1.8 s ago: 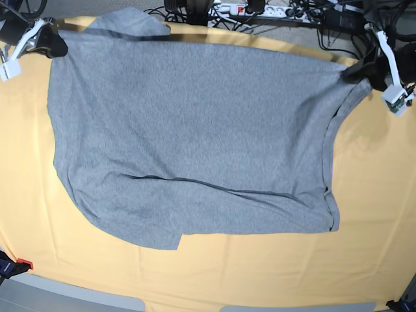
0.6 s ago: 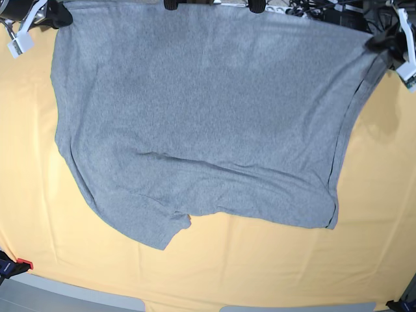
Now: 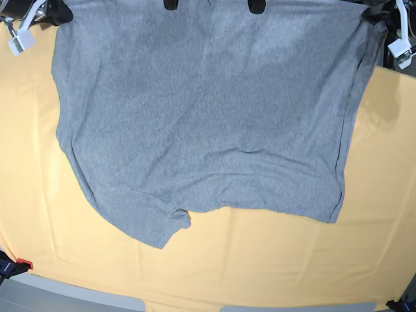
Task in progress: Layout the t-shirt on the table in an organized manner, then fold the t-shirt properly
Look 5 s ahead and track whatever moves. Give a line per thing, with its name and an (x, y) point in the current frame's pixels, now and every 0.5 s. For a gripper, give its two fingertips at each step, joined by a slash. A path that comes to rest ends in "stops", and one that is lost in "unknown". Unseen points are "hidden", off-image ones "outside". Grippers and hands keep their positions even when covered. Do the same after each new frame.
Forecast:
grey t-shirt: (207, 104) (198, 118) (195, 120) (191, 129) (190, 133) (189, 134) (189, 135) (190, 136) stops
robot's left gripper: (370, 15)/(370, 14) (375, 75)/(375, 74) (335, 74)/(334, 73) (350, 105)/(349, 105) (347, 112)/(346, 112) (326, 129)/(325, 128) (331, 138)/(330, 138) (334, 142)/(334, 141) (350, 160)/(330, 141) (355, 157)/(335, 140) (355, 155)/(335, 139)
robot's right gripper: (71, 20)/(69, 21) (71, 22)/(69, 24) (69, 52)/(67, 53) (84, 78)/(82, 79) (73, 106)/(71, 107) (72, 107)/(69, 108) (69, 111)/(67, 112) (68, 116)/(66, 117) (78, 108)/(58, 119) (101, 58)/(82, 69) (102, 55)/(84, 57)

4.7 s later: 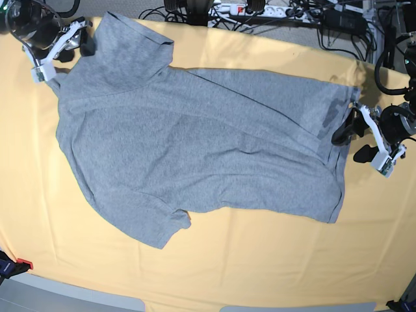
grey t-shirt: (189, 136) (192, 140) (194, 144) stops
robot's left gripper: (355, 157)/(335, 140) (355, 155)/(335, 139) (354, 154)/(334, 138) (354, 154)/(334, 138) (355, 154)/(335, 137) (363, 154)/(342, 140) (370, 158)/(348, 144) (371, 159)/(350, 144) (370, 158)/(349, 143) (365, 153)/(345, 139) (400, 122)/(381, 117)
robot's right gripper: (94, 55)/(74, 61) (115, 49)/(101, 54) (111, 83)/(110, 83) (117, 130)/(116, 131) (113, 139)/(112, 140) (93, 143)/(92, 144) (86, 159)/(60, 169) (58, 94)/(33, 101) (68, 84)/(47, 88) (61, 85)/(59, 86) (64, 82)/(61, 83)

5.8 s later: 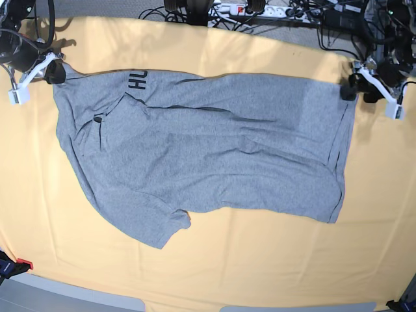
grey t-shirt: (196, 146) (196, 146) (196, 146) (196, 146) (197, 145) (199, 141) (200, 133) (201, 125) (202, 121) stops
robot's left gripper: (366, 100)/(346, 96) (353, 100)/(332, 94) (367, 104)/(345, 103) (332, 96)/(313, 91) (357, 94)/(355, 93) (369, 113)/(367, 112) (364, 85)/(363, 84) (370, 87)/(369, 86) (381, 97)/(364, 81) outside/(408, 155) (378, 180)/(366, 185)
robot's right gripper: (65, 81)/(63, 82) (66, 82)/(64, 83) (65, 81)/(62, 82) (65, 81)/(62, 82) (64, 81)/(62, 82) (61, 75)/(59, 77) (65, 52)/(62, 53) (66, 43)/(63, 45) (73, 38)/(55, 49) (69, 46)/(51, 58) (66, 70)/(48, 82)

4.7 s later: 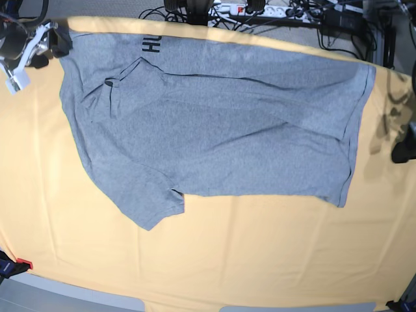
grey t-shirt: (203, 121) (203, 121) (203, 120) (203, 120) (203, 120) (203, 120) (204, 120) (204, 143) (196, 155) (195, 151) (195, 148)
robot's left gripper: (405, 156)/(392, 158) (364, 186)/(347, 191) (322, 189)/(307, 190) (330, 195)/(328, 195) (329, 195)/(328, 195) (329, 195)/(327, 195) (328, 196)/(327, 196) (330, 225)/(328, 225) (314, 241)/(313, 241) (296, 215)/(295, 215) (302, 215)/(301, 215)
robot's right gripper: (68, 55)/(50, 67) (66, 72)/(48, 83) (67, 74)/(48, 85) (47, 137)/(24, 147) (79, 172)/(61, 174) (94, 174)/(83, 172) (98, 172)/(97, 172) (84, 195)/(83, 195) (70, 203)/(68, 203) (80, 191)/(79, 191) (75, 175)/(73, 176)

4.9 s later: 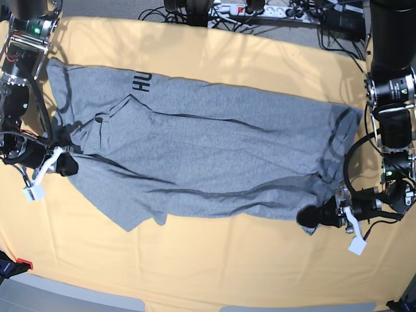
grey t-shirt: (195, 150) (193, 143) (191, 138) (189, 131) (186, 129) (184, 128) (184, 128) (184, 128) (184, 128) (185, 129) (189, 126)
robot's left gripper: (302, 218)/(302, 218) (308, 198)/(308, 198) (329, 197)/(328, 196) (323, 169)/(323, 168) (338, 163)/(328, 153) (341, 165)/(326, 152) (343, 168)/(327, 155) (345, 167)/(329, 153) (345, 167)/(329, 154) (344, 170)/(328, 157) (344, 171)/(328, 157)
robot's right gripper: (78, 174)/(76, 175) (72, 174)/(71, 175) (72, 175)/(71, 175) (73, 171)/(71, 172) (71, 165)/(61, 169) (67, 192)/(50, 198) (117, 207)/(100, 212) (123, 192)/(103, 194) (142, 189)/(128, 192) (142, 194)/(141, 195) (140, 152)/(139, 153)

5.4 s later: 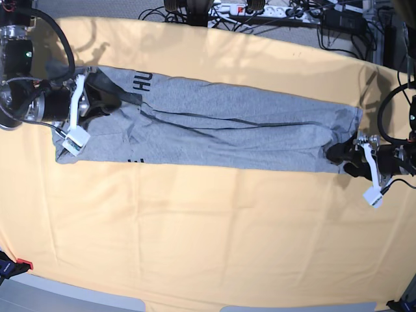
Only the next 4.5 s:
robot's left gripper: (346, 169)/(330, 156) (367, 181)/(350, 168) outside/(412, 207) outside/(413, 207) outside/(413, 207) outside/(413, 206) outside/(413, 206) outside/(404, 204) outside/(404, 201) outside
robot's right gripper: (121, 105)/(121, 107) (113, 84)/(102, 99) (90, 99)/(80, 118) (103, 140)/(102, 140) (112, 143)/(111, 143) (154, 116)/(154, 117) (129, 132)/(129, 132) (89, 138)/(88, 138) (74, 138)/(74, 138) (98, 138)/(97, 139)

